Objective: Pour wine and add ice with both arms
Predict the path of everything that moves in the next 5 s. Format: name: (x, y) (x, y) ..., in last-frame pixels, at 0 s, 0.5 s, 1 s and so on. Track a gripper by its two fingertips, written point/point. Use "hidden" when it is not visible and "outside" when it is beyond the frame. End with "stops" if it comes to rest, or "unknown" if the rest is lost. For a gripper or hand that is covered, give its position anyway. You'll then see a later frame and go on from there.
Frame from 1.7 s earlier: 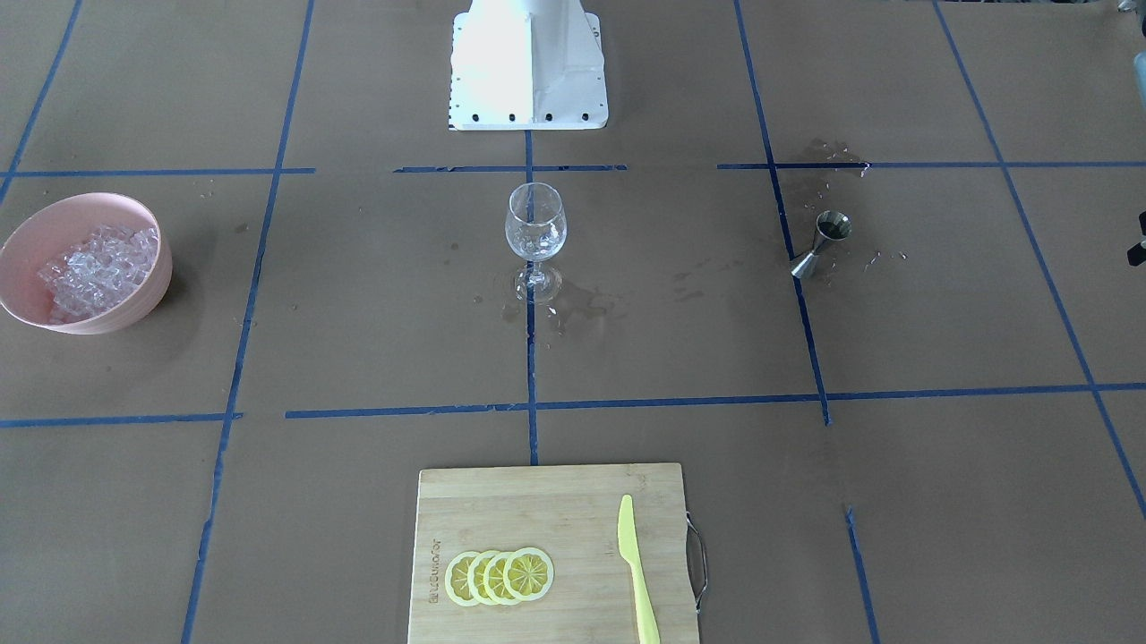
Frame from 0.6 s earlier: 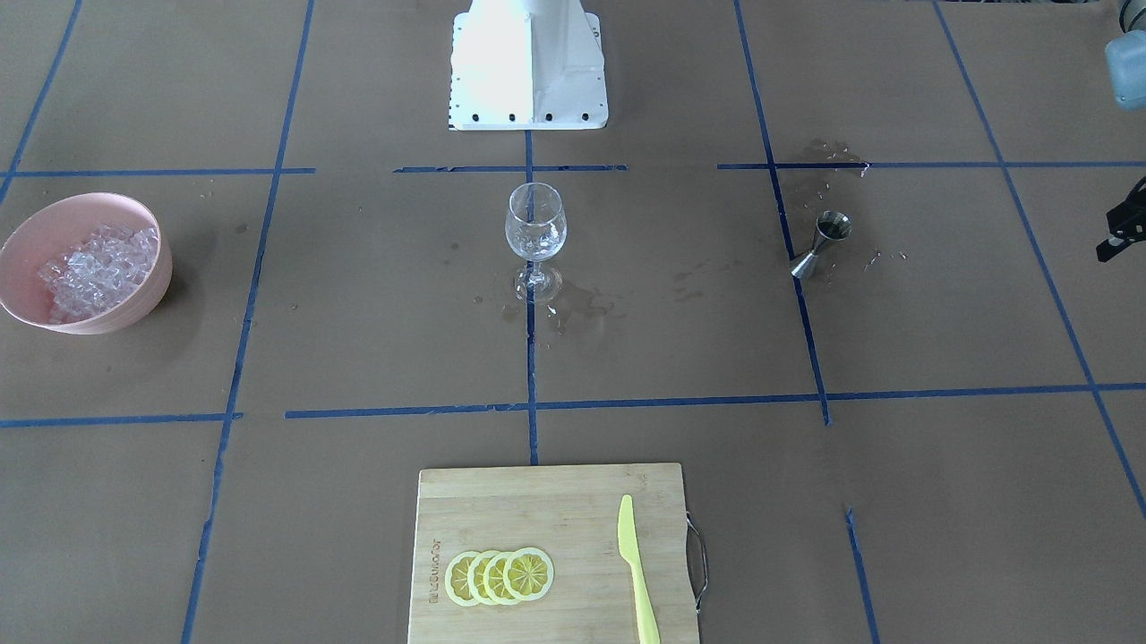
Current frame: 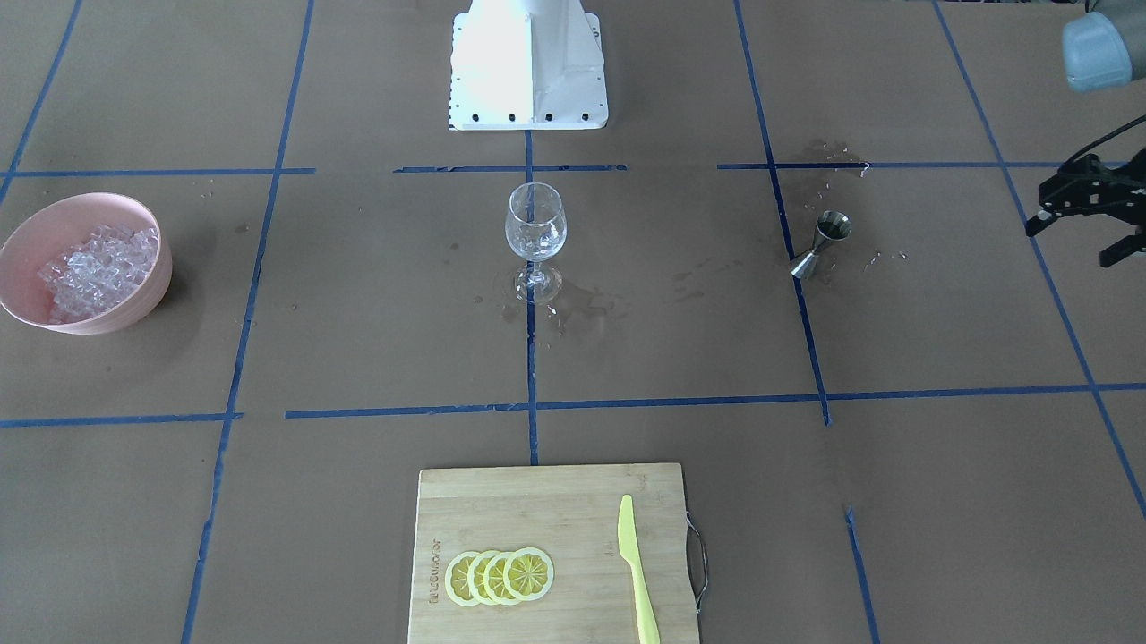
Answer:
robot's left gripper: (1053, 257)/(986, 227) (918, 212)/(861, 193) (873, 161)/(813, 146) (853, 154)/(798, 147) (853, 181)/(800, 180) (838, 214)/(789, 213) (847, 223)/(793, 223) (832, 232)/(783, 231) (832, 235)/(780, 234) (846, 246)/(795, 246) (839, 252)/(802, 252)

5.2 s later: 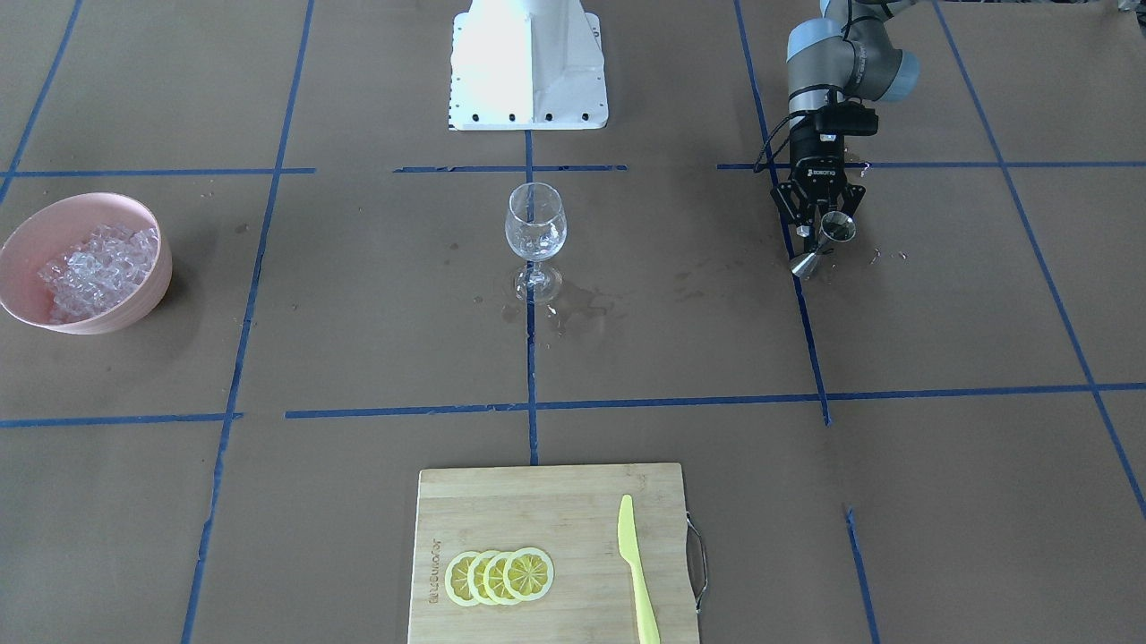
steel jigger: (822, 243) (822, 242) (822, 237) (822, 231) (768, 213) (711, 195) (655, 181) (605, 181) (587, 179) (592, 189) (596, 199)
robot's left gripper: (828, 253)/(811, 253) (832, 253)/(808, 252) (829, 254)/(815, 254) (824, 245)/(810, 243) (801, 232)/(787, 229) (718, 207)/(702, 204) (654, 197)/(638, 197) (614, 200)/(600, 199) (595, 198)/(584, 195) (595, 206)/(587, 203) (604, 216)/(598, 214)

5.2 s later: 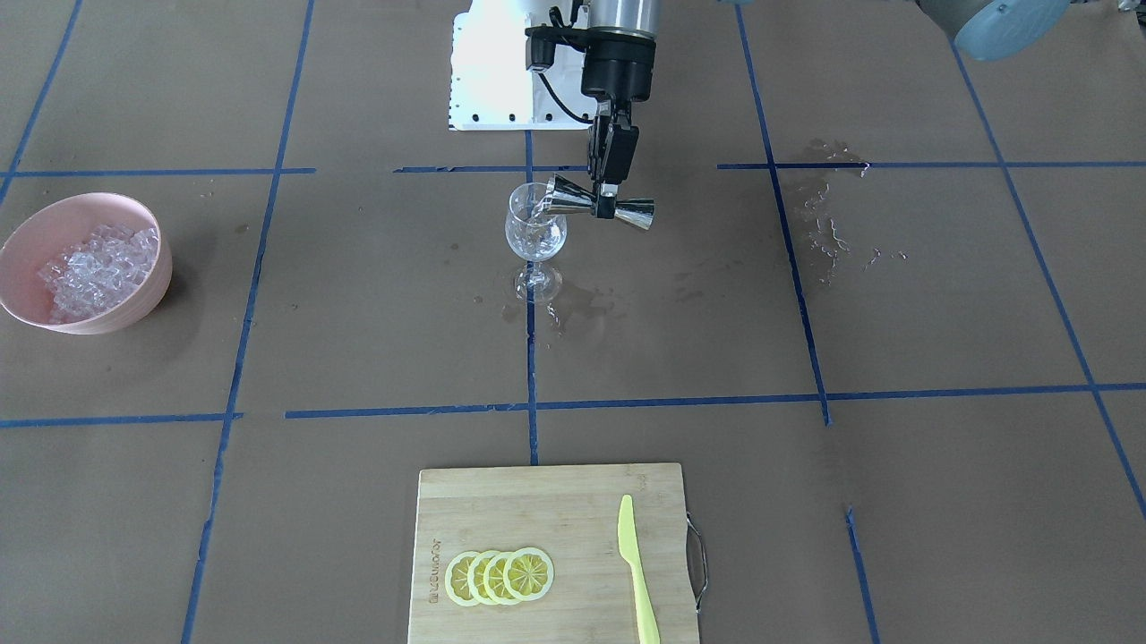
steel jigger: (598, 204) (595, 201) (595, 199) (632, 204) (668, 209) (734, 228) (805, 249) (852, 264) (859, 263) (863, 256) (867, 248)
robot's left gripper: (605, 218)/(602, 216) (601, 215)/(601, 213) (597, 212)/(600, 210) (615, 206)/(614, 205) (685, 223)/(675, 222) (763, 238)/(749, 235) (825, 268)/(810, 265) (855, 280)/(841, 277) (854, 278)/(841, 277) (857, 277)/(844, 275) (865, 267)/(852, 266)

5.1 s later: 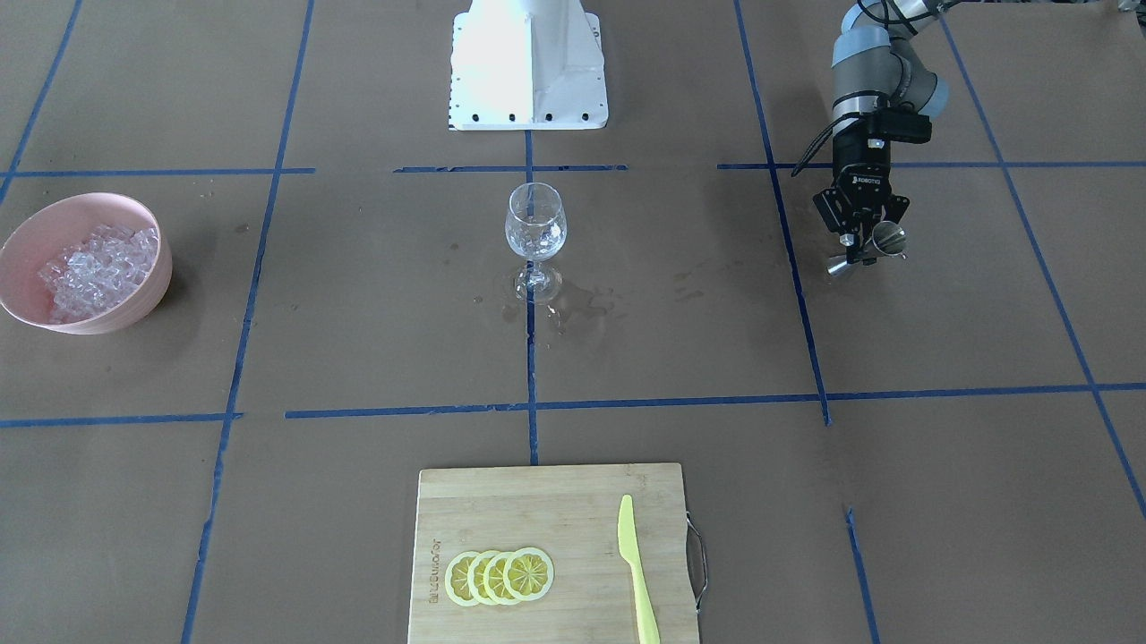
steel jigger: (868, 247) (868, 239) (868, 233) (859, 233) stops
robot's left gripper: (868, 264)/(855, 263) (872, 252)/(858, 251) (870, 248)/(856, 248) (862, 248)/(849, 247) (854, 246)/(841, 245) (854, 247)/(841, 246) (856, 247)/(838, 246) (869, 243)/(824, 241) (863, 237)/(804, 229) (868, 227)/(809, 215) (914, 214)/(856, 199)

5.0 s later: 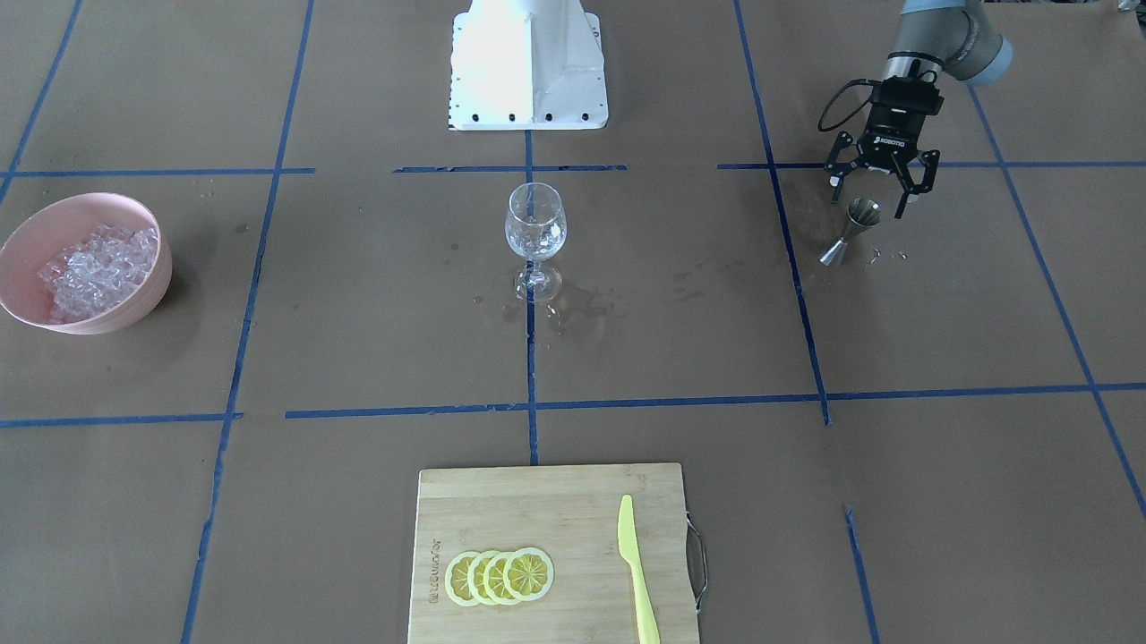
clear ice cube: (93, 265) (93, 265) (93, 265) (93, 265) (93, 265) (93, 265) (102, 255) (186, 239) (311, 222) (431, 202) (525, 174)
robot's left gripper: (911, 215)/(853, 200) (975, 206)/(917, 188) (1012, 221)/(954, 196) (1032, 239)/(975, 210) (1040, 242)/(983, 212) (1044, 236)/(987, 207) (1096, 227)/(1032, 203) (1110, 234)/(1048, 214) outside/(1128, 236) outside outside
robot's right gripper: outside (0, 245)/outside (73, 236)/(11, 240) (109, 252)/(48, 255) (119, 262)/(60, 263) (119, 266)/(84, 267) (120, 259)/(102, 260) (164, 243)/(147, 245) (297, 228)/(282, 230) (463, 197)/(447, 198) (545, 170)/(528, 171)

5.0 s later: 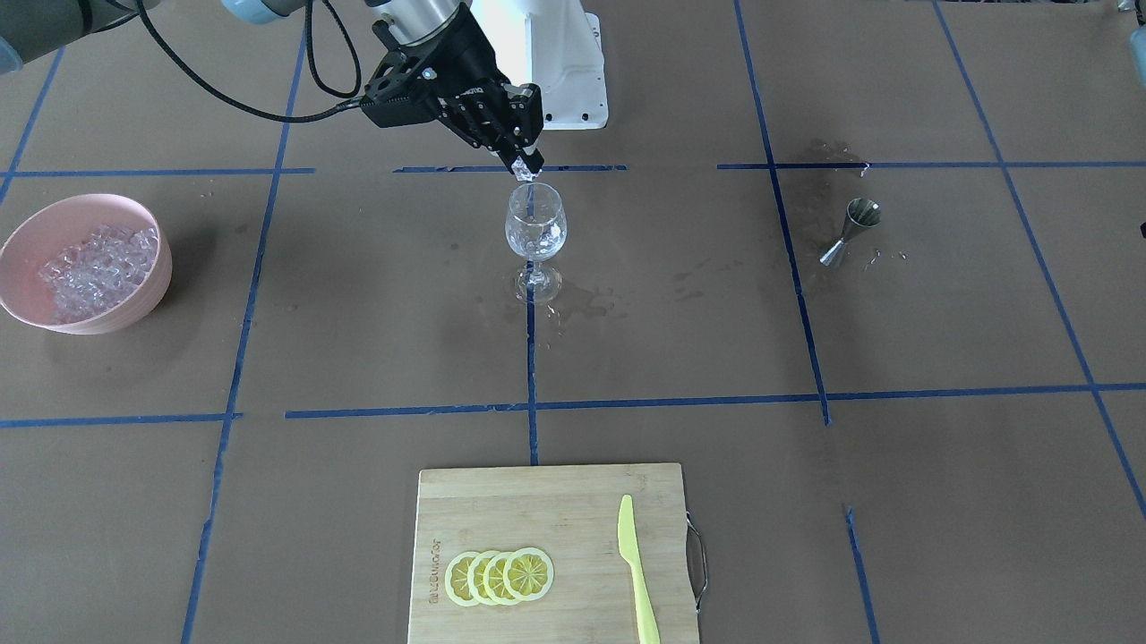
clear ice cube: (525, 172) (530, 205) (535, 236) stops
robot's left gripper: outside outside outside outside outside outside outside outside/(1144, 211) outside/(1142, 199) stops
robot's right gripper: (543, 170)/(526, 171) (566, 184)/(549, 185) (566, 187)/(525, 188) (513, 181)/(457, 181) (293, 207)/(236, 205) (36, 246)/outside outside outside outside outside outside

